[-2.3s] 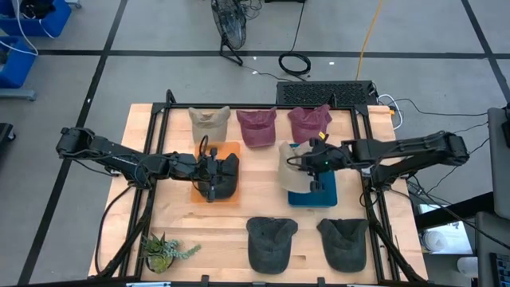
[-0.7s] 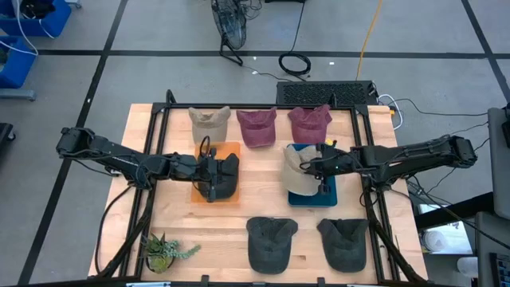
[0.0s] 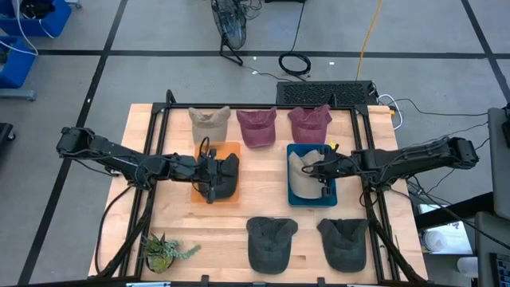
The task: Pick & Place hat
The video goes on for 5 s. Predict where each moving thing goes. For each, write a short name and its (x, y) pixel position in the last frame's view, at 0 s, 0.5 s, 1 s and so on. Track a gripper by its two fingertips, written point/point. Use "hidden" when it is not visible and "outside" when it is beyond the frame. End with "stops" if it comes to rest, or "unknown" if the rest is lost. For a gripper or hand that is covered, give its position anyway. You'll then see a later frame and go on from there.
maroon cap: (309, 124) (309, 124) (309, 124) (309, 124) (309, 124) (309, 124) (309, 127) (309, 132) (308, 138) (307, 146) (307, 155)
robot's right gripper: (308, 175)/(308, 173) (299, 165)/(300, 160) (289, 141)/(290, 135) (307, 125)/(309, 120) (309, 125)/(312, 118) (307, 128)/(309, 122) (308, 126)/(309, 125) (313, 118)/(313, 118) (308, 149)/(308, 149) (309, 161)/(309, 161) (309, 156)/(309, 155)

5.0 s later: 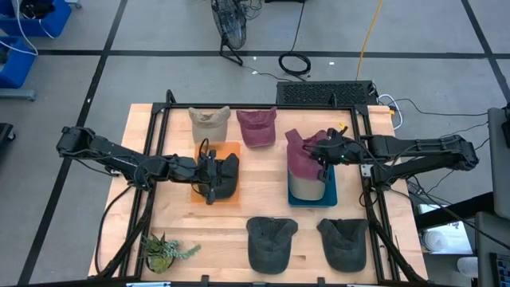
maroon cap: (307, 155) (306, 129) (310, 120) stops
robot's left gripper: (236, 178)/(236, 180) (237, 176)/(237, 178) (236, 176)/(236, 178) (236, 175)/(236, 177) (235, 155)/(236, 157) (222, 122)/(224, 125) (206, 115)/(213, 123) (201, 114)/(207, 122) (197, 122)/(200, 126) (199, 117)/(200, 127) (199, 121)/(198, 129)
robot's right gripper: (309, 156)/(309, 155) (306, 129)/(306, 129) (310, 119)/(310, 119) (310, 124)/(310, 124) (310, 120)/(311, 116) (303, 132)/(306, 124) (301, 135)/(303, 127) (303, 134)/(305, 127) (303, 136)/(305, 128) stops

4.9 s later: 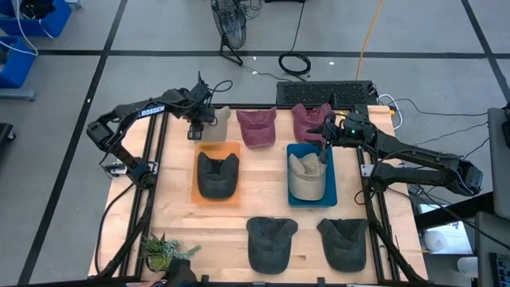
beige cap: (210, 125) (213, 125) (216, 125) (220, 124) (241, 153) (254, 171) (254, 173) (255, 175) (267, 175) (286, 175) (306, 175)
robot's left gripper: (202, 121)/(201, 128) (199, 122)/(198, 125) (197, 123)/(197, 123) (210, 123)/(210, 123) (236, 158)/(236, 158) (247, 173)/(247, 173) (250, 173)/(250, 173) (249, 173)/(249, 173) (250, 171)/(249, 172) (251, 166)/(250, 176) (242, 162)/(242, 168)
robot's right gripper: (304, 138)/(305, 131) (304, 138)/(305, 131) (304, 138)/(305, 131) (301, 133)/(302, 126) (276, 160)/(275, 151) (253, 171)/(253, 161) (252, 174)/(252, 165) (254, 174)/(254, 168) (258, 171)/(258, 171) (288, 171)/(288, 171) (309, 175)/(309, 175)

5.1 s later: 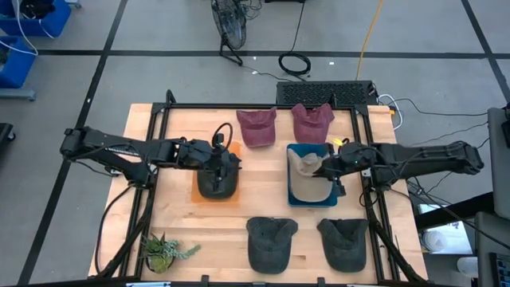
robot's right gripper: (311, 175)/(311, 175) (309, 176)/(309, 176) (309, 182)/(309, 180) (309, 182)/(308, 175) (302, 168)/(303, 161) (295, 177)/(295, 172) (291, 173)/(291, 168) (294, 169)/(295, 165) (292, 166)/(292, 161) (305, 173)/(305, 169) (313, 181)/(313, 176)

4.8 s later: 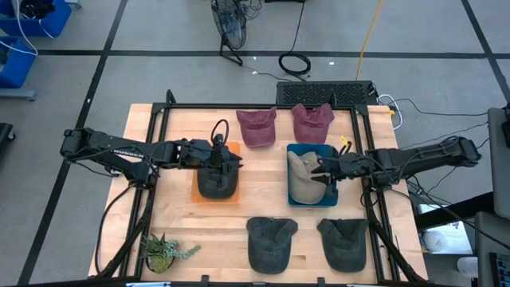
robot's left gripper: (243, 159)/(244, 165) (244, 161)/(244, 167) (244, 161)/(244, 167) (243, 164)/(244, 169) (243, 164)/(244, 169) (244, 169)/(243, 175) (244, 197)/(241, 204) (243, 199)/(241, 206) (255, 230)/(253, 237) (260, 237)/(257, 251) (262, 232)/(260, 247)
robot's right gripper: (310, 178)/(311, 173) (313, 186)/(313, 181) (311, 190)/(312, 185) (312, 187)/(313, 183) (312, 187)/(312, 182) (310, 183)/(310, 178) (303, 176)/(304, 171) (303, 172)/(304, 167) (304, 181)/(305, 176) (308, 186)/(308, 182) (307, 184)/(308, 179)

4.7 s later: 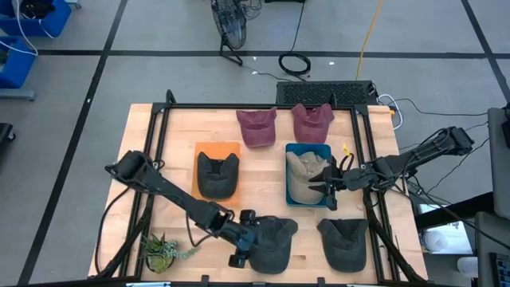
dark grey cap: (270, 244) (270, 244) (269, 240) (265, 236) (243, 220) (219, 195) (218, 188) (218, 180) (218, 176) stops
robot's left gripper: (260, 236)/(256, 253) (262, 234)/(260, 246) (262, 240)/(260, 249) (259, 240)/(259, 241) (232, 225)/(232, 225) (206, 194)/(206, 194) (208, 181)/(208, 181) (208, 182)/(208, 183) (211, 176)/(209, 181) (211, 171)/(208, 181) (224, 164)/(222, 175)

